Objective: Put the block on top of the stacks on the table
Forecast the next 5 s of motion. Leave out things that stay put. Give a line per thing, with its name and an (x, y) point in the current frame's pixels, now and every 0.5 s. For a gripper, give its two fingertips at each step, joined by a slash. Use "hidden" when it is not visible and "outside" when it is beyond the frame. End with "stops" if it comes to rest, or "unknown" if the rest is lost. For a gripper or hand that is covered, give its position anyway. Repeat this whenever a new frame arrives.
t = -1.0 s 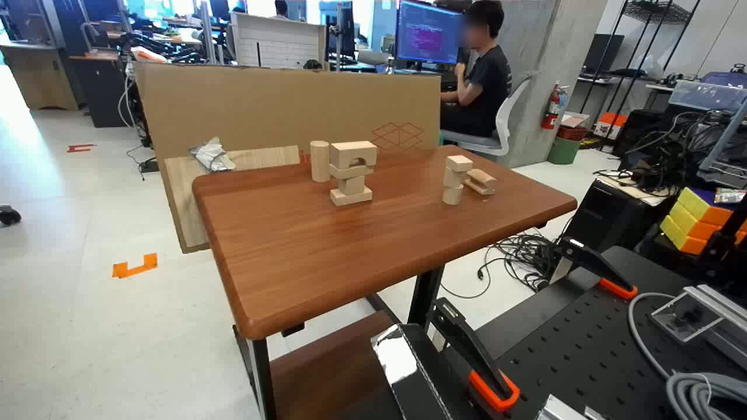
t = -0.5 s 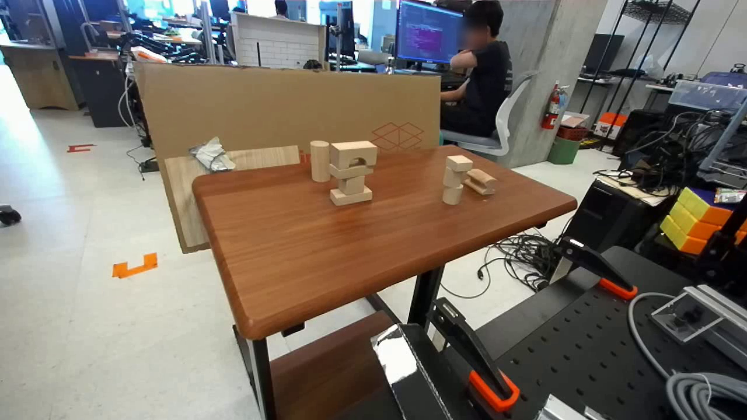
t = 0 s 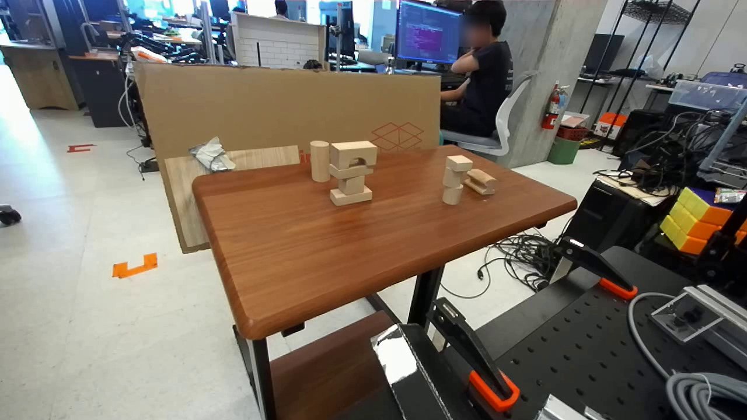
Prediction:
wooden arch block: (354, 154) (354, 154) (354, 154) (354, 154) (354, 154) (354, 154) (353, 154) (353, 154) (353, 154) (344, 146) (356, 117)
gripper: outside outside outside (443, 43)/(384, 37) (418, 78)/(361, 76) (393, 107)/(341, 114) (385, 123)/(336, 136) (384, 140)/(337, 154) (378, 146)/(335, 159) (368, 146)/(333, 155) (372, 107)/(337, 112)

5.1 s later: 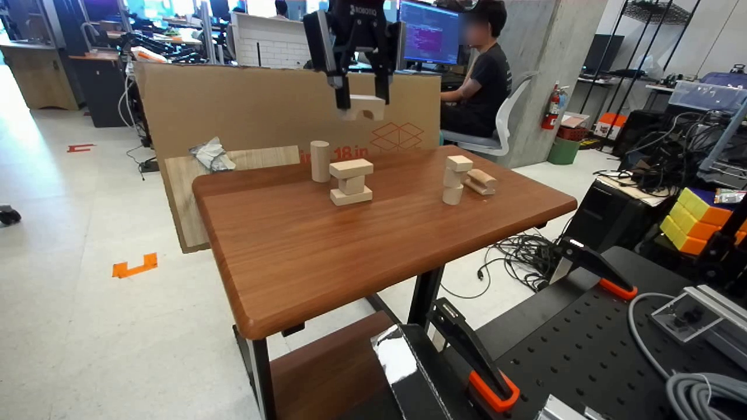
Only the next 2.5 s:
wooden arch block: (363, 107) (398, 115) (403, 135) (406, 155) (409, 173) (409, 173)
gripper: (382, 105)/(347, 109) (415, 112)/(386, 117) (431, 131)/(407, 136) (426, 161)/(405, 169) (422, 164)/(397, 174) (405, 98)/(375, 104)

